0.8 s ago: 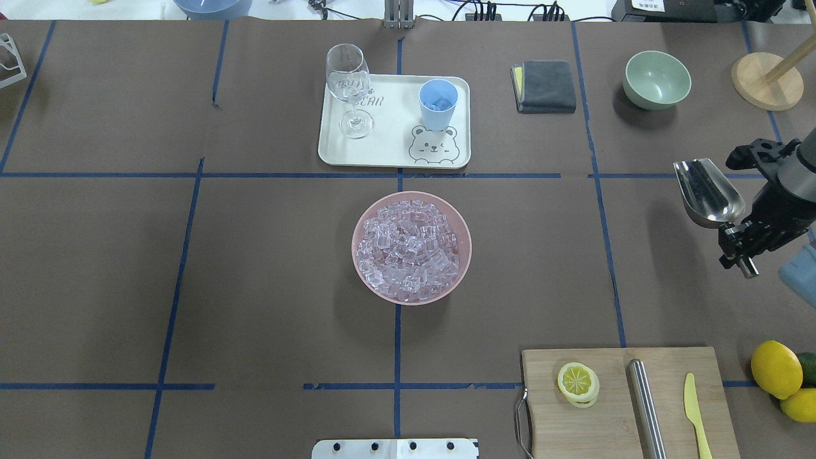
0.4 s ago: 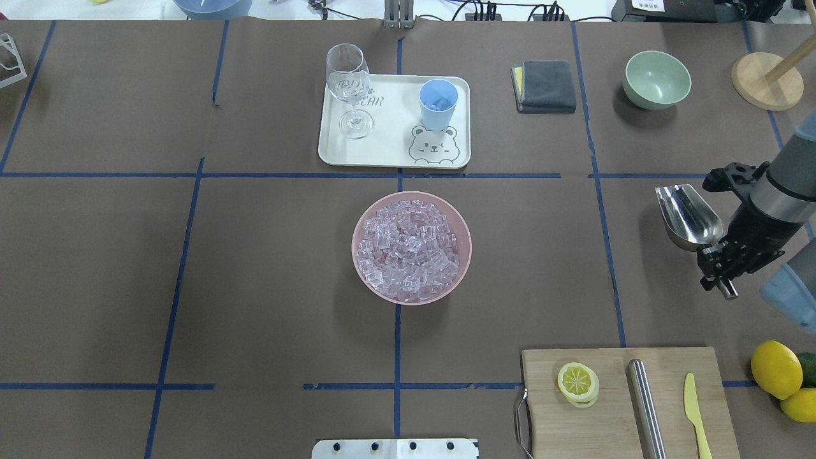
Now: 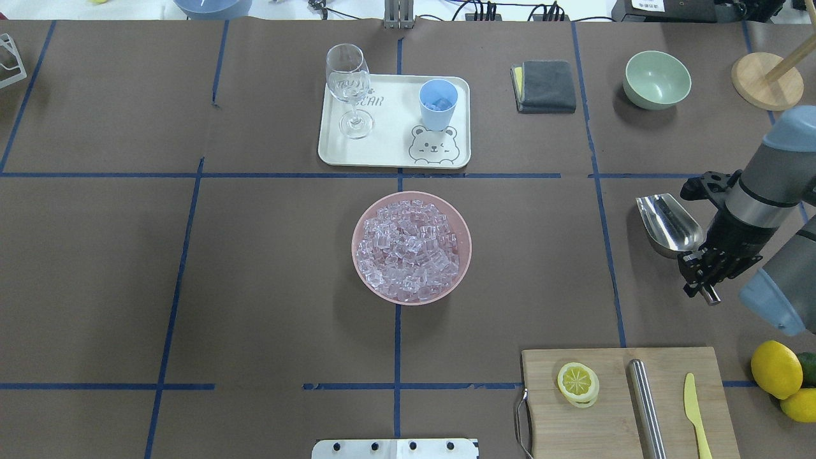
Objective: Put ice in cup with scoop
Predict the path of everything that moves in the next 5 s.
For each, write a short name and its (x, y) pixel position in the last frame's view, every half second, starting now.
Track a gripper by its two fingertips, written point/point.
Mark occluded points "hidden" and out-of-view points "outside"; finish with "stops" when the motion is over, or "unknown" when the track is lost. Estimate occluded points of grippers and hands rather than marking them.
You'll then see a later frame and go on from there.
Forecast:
robot's right gripper: (684, 295)/(694, 293) (686, 285)/(713, 282) (735, 224)/(786, 222) outside outside outside outside outside outside stops

